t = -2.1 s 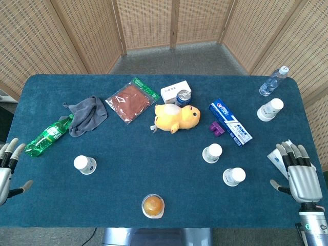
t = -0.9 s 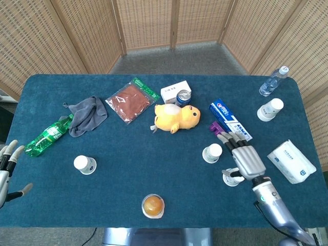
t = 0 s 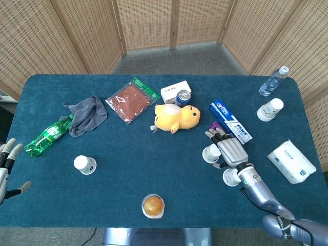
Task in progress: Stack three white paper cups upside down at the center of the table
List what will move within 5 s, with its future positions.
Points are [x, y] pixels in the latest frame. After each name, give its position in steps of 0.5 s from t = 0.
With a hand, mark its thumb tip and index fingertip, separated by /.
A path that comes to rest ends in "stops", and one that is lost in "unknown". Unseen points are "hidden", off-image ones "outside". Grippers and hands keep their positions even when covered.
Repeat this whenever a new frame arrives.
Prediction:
white paper cup: [212, 153] [212, 153] [209, 155] [197, 159] [175, 165] [163, 162] [157, 161] [154, 161] stops
right robot hand: [214, 165]/[206, 132] [216, 162]/[211, 140] [213, 162]/[209, 145] [202, 166]/[197, 149] [180, 171]/[172, 154] [167, 168]/[159, 151] [162, 168]/[152, 150] [159, 167]/[148, 146] [173, 161]/[161, 135] [209, 156]/[202, 126] [250, 160]/[249, 130]

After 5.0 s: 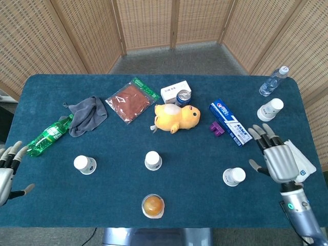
white paper cup: [85, 165] [85, 165] [85, 165] [85, 165] [85, 164] [86, 163] [97, 156] [123, 153] [145, 157] [150, 157] [152, 157]
left robot hand: [34, 185]/[28, 147] [54, 178]/[56, 141] [73, 176]/[79, 142] [82, 176]/[88, 144] [84, 174]/[90, 147] [85, 170]/[88, 152] [95, 164]/[98, 145] [120, 160]/[127, 140] [141, 164]/[149, 144] [146, 164]/[155, 144] [148, 164]/[157, 144]
right robot hand: [250, 160]/[249, 130] [266, 169]/[270, 137] [274, 166]/[281, 133] [276, 165]/[284, 132] [275, 164]/[284, 132] [276, 164]/[285, 132] [275, 165]/[283, 133] [274, 165]/[282, 133] [275, 164]/[284, 132] stops

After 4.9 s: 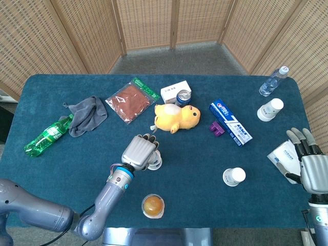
white paper cup: [234, 177] [234, 177] [234, 177] [234, 177] [234, 177] [234, 177] [234, 177] [234, 177] [234, 177] [234, 178] [224, 174]
left robot hand: [148, 165]/[158, 145] [146, 162]/[155, 141] [149, 163]/[161, 138] [135, 158]/[147, 125] [94, 170]/[102, 134] [64, 183]/[67, 144] [52, 190]/[53, 150] stops
right robot hand: [277, 163]/[287, 132] [277, 163]/[286, 132] [277, 163]/[286, 132] [277, 164]/[286, 132] [264, 169]/[268, 137] [250, 178]/[247, 145] [237, 187]/[227, 155] [230, 187]/[219, 161] [234, 184]/[226, 166] [234, 184]/[228, 170] [225, 182]/[220, 169]

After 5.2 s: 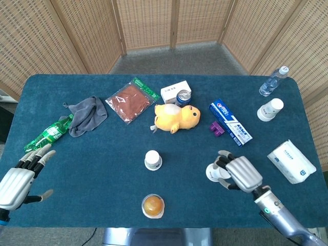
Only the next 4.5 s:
white paper cup: [218, 172] [185, 164] [155, 160] [150, 158] [150, 158] [153, 159] stops
left robot hand: [53, 191]/[55, 152] [51, 190]/[54, 151] [49, 190]/[51, 150] [48, 189]/[50, 149] [48, 189]/[49, 149] [48, 189]/[49, 149] [49, 191]/[51, 151] [52, 193]/[54, 153] [52, 193]/[53, 153] [49, 191]/[50, 152]
right robot hand: [219, 179]/[214, 166] [187, 173]/[179, 159] [161, 171]/[151, 159] [150, 167]/[138, 155] [150, 166]/[135, 151] [167, 158]/[148, 133] [213, 154]/[205, 124] [260, 160]/[263, 128] [282, 166]/[289, 134] [289, 163]/[299, 132]

